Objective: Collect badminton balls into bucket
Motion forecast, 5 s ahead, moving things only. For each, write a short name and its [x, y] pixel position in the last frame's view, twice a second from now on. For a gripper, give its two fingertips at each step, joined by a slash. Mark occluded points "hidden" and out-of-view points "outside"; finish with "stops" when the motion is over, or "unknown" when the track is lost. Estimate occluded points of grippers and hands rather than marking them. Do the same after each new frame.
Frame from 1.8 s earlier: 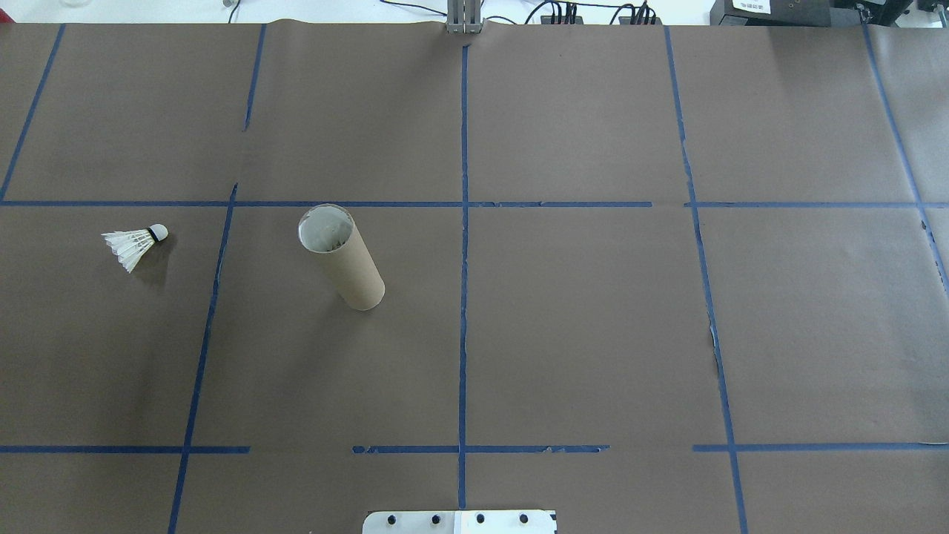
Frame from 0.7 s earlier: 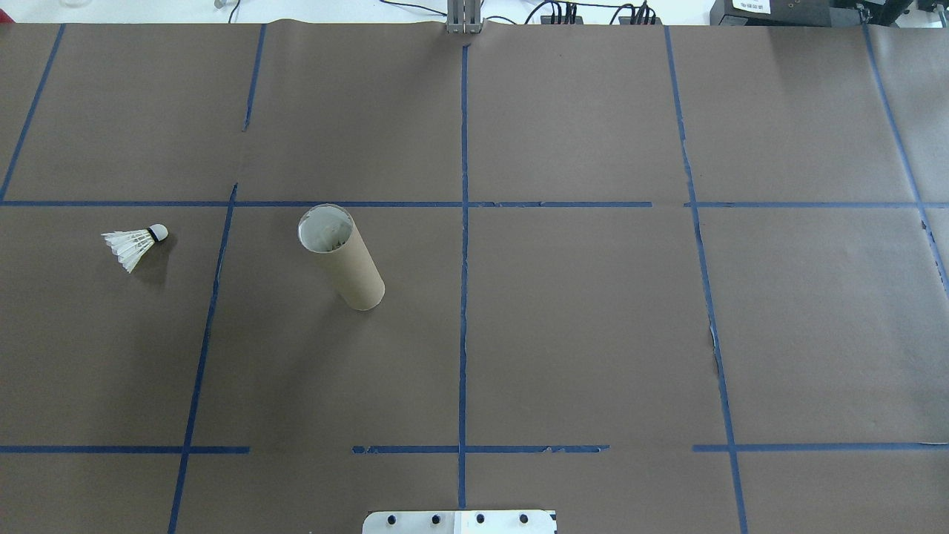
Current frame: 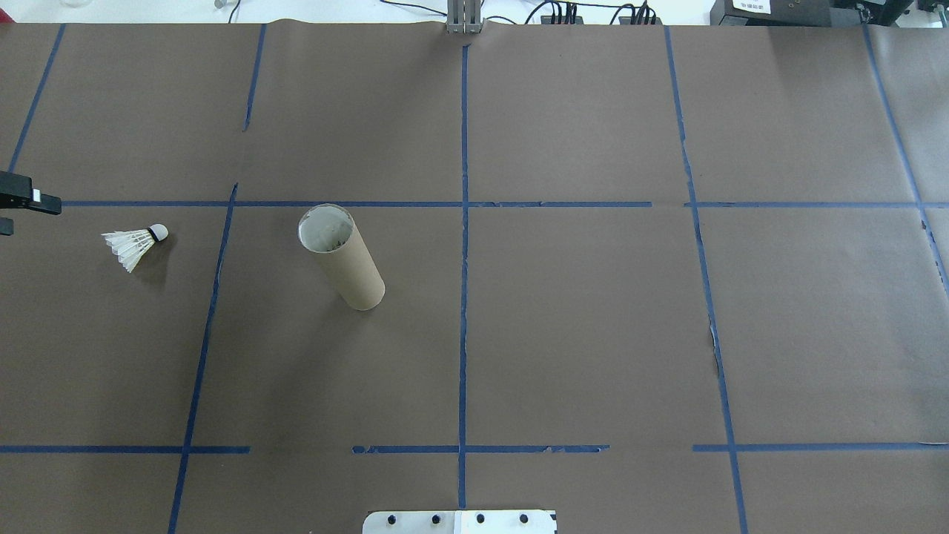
white feather shuttlecock: [136, 245] [136, 245] [136, 245] [136, 245] [136, 245] [136, 245] [137, 245] [138, 247] [142, 259] [108, 249] [90, 217]
black two-finger gripper: [61, 206]/[12, 227] [85, 225]/[46, 249] [107, 228]/[70, 254] [127, 231]/[91, 257] [137, 227]/[102, 252] [147, 224]/[111, 248] [147, 225]/[116, 246] [142, 234]/[124, 244] [144, 251]/[133, 255] [106, 239]/[99, 245] [89, 202]/[82, 211]

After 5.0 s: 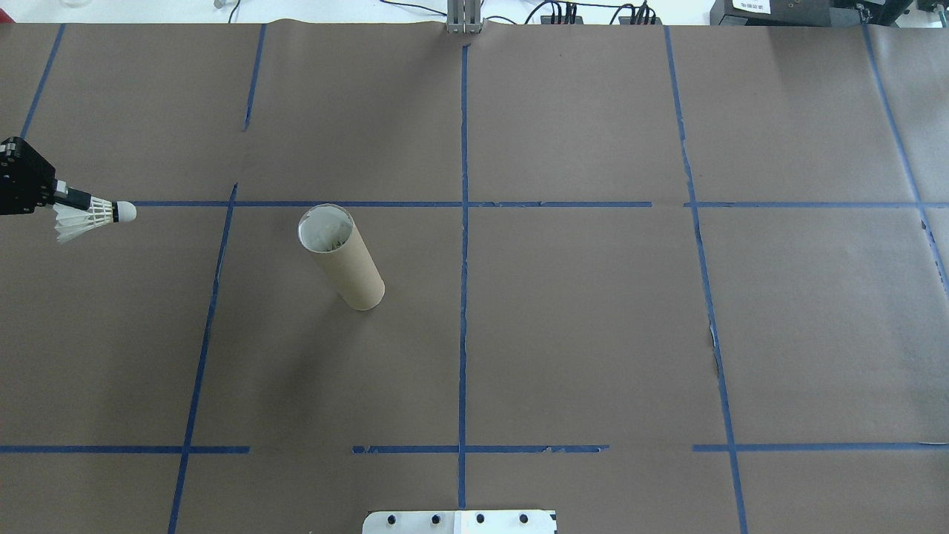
white feather shuttlecock: [90, 217] [86, 193] [82, 175] [94, 151] [118, 107] [152, 50] [152, 40] [153, 71] [186, 140] [227, 187] hidden
black two-finger gripper: [89, 202]/[82, 211] [85, 176]/[78, 185] [81, 159]/[73, 168] [93, 141]/[85, 148] [118, 102]/[109, 106] [154, 44]/[144, 50] [161, 33]/[150, 39] [171, 65]/[160, 69] [215, 140]/[202, 139] [265, 189]/[250, 186] [326, 217]/[311, 214]

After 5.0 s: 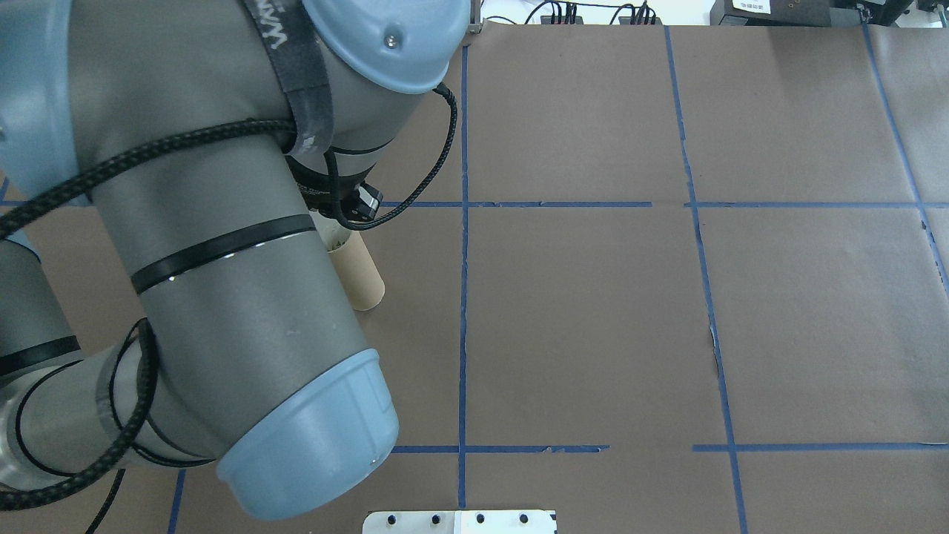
black two-finger gripper: [326, 217]/[311, 214] [342, 219]/[327, 216] [347, 224]/[332, 221] [348, 230]/[334, 227] [357, 234]/[330, 229] [372, 223]/[323, 213] [331, 161]/[285, 149] [203, 79]/[162, 68] [126, 40]/[89, 30] outside outside

